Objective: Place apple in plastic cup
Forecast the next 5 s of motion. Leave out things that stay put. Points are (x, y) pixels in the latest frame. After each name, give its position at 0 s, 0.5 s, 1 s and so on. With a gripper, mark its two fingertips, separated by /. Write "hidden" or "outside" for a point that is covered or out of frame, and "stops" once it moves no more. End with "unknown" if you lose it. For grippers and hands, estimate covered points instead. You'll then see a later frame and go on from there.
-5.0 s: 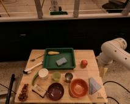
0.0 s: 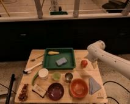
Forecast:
red apple: (84, 63) (84, 63) (84, 63) (84, 63) (84, 63) (84, 63) (84, 62) (84, 62) (83, 61) (83, 60) (83, 60)
robot's right gripper: (95, 68)/(85, 59) (95, 67)/(85, 59) (95, 67)/(85, 58) (94, 66)/(85, 58) (93, 67)/(84, 59) (90, 68)/(81, 60) (88, 68)/(82, 63) (87, 65)/(86, 64) (88, 61)/(87, 60) (85, 61)/(84, 61) (82, 61)/(81, 61)

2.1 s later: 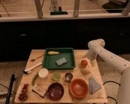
red apple: (84, 63) (84, 63) (84, 62) (84, 62) (83, 61) (83, 60) (83, 60) (80, 61) (77, 62) (74, 63) (71, 64)
robot's right gripper: (93, 67)/(83, 59) (90, 68)/(81, 60) (88, 68)/(83, 64) (87, 63)/(86, 63) (88, 60)/(87, 60) (84, 62)/(83, 61) (81, 62)/(81, 61) (78, 63)/(77, 62) (74, 64)/(73, 64) (69, 65)/(69, 65) (66, 66)/(65, 66)

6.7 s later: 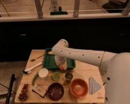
red apple: (62, 67) (62, 66) (57, 68) (54, 71) (54, 73) (52, 73) (54, 75) (57, 76) stops
robot's right gripper: (61, 68)/(59, 66) (61, 67)/(60, 67) (55, 69)/(55, 69) (53, 73)/(52, 73) (54, 75)/(49, 74) (58, 76)/(45, 73) (59, 76)/(44, 72) (59, 76)/(45, 72) (60, 75)/(45, 72) (60, 75)/(46, 71) (61, 74)/(47, 70)

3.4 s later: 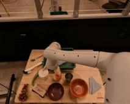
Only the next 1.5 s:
robot's right gripper: (59, 76)/(44, 72) (59, 75)/(45, 72) (60, 75)/(46, 71) (61, 74)/(47, 70)

